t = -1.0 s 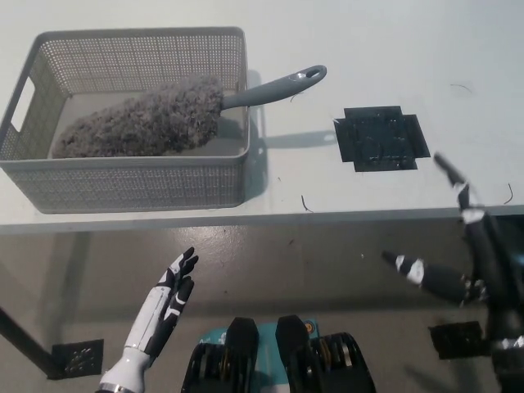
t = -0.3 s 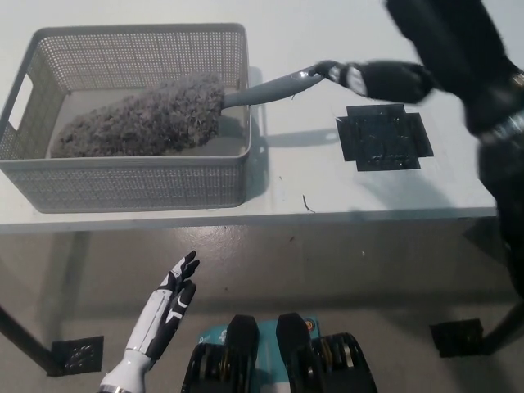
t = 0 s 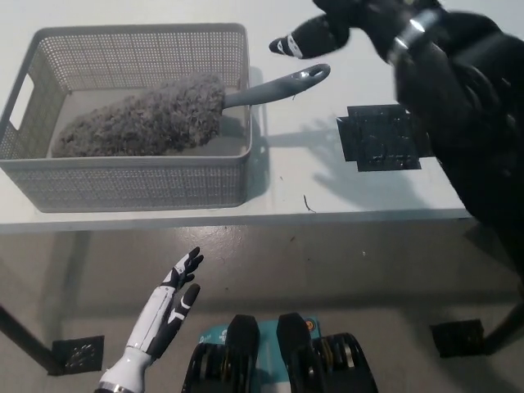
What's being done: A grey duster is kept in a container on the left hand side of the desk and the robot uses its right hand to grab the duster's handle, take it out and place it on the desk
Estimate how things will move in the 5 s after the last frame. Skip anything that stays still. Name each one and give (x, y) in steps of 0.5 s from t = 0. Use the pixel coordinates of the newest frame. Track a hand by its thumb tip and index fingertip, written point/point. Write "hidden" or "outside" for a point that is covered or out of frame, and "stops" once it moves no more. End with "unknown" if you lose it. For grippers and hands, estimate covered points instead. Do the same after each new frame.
grey fluffy duster: (174, 113) (174, 113) (174, 113) (174, 113) (174, 113) (174, 113) (168, 106) (151, 81) (184, 74) (272, 7) (316, 10)
left robot hand: (197, 285)/(198, 247) (199, 286)/(201, 243) (201, 286)/(202, 243) (203, 288)/(206, 244) (208, 290)/(210, 245) (215, 294)/(217, 248) (216, 297)/(219, 251) (219, 301)/(222, 255) (223, 304)/(226, 259) stops
right robot hand: (270, 47)/(274, 0) (295, 78)/(254, 0) (286, 47)/(246, 0) (284, 84)/(242, 0) (257, 124)/(224, 52) (275, 131)/(246, 67) (296, 112)/(286, 80) (300, 128)/(300, 109) (312, 128)/(305, 113) (320, 99)/(315, 71) (365, 43)/(365, 23)

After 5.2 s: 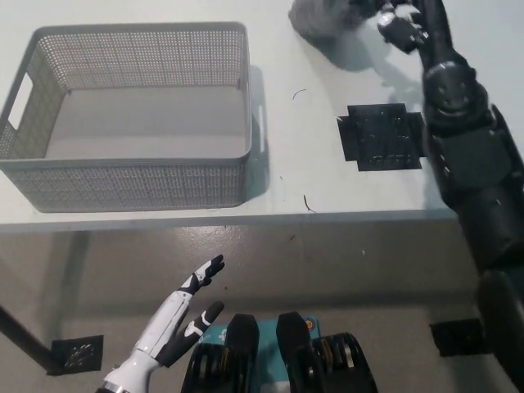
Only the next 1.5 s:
grey fluffy duster: (334, 11) (339, 56) stops
left robot hand: (222, 303)/(222, 255) (207, 308)/(207, 262) (200, 310)/(200, 266) (198, 311)/(200, 269)
right robot hand: (382, 20)/(385, 4) (429, 89)/(414, 78) (449, 134)/(455, 99) (438, 156)/(476, 81)

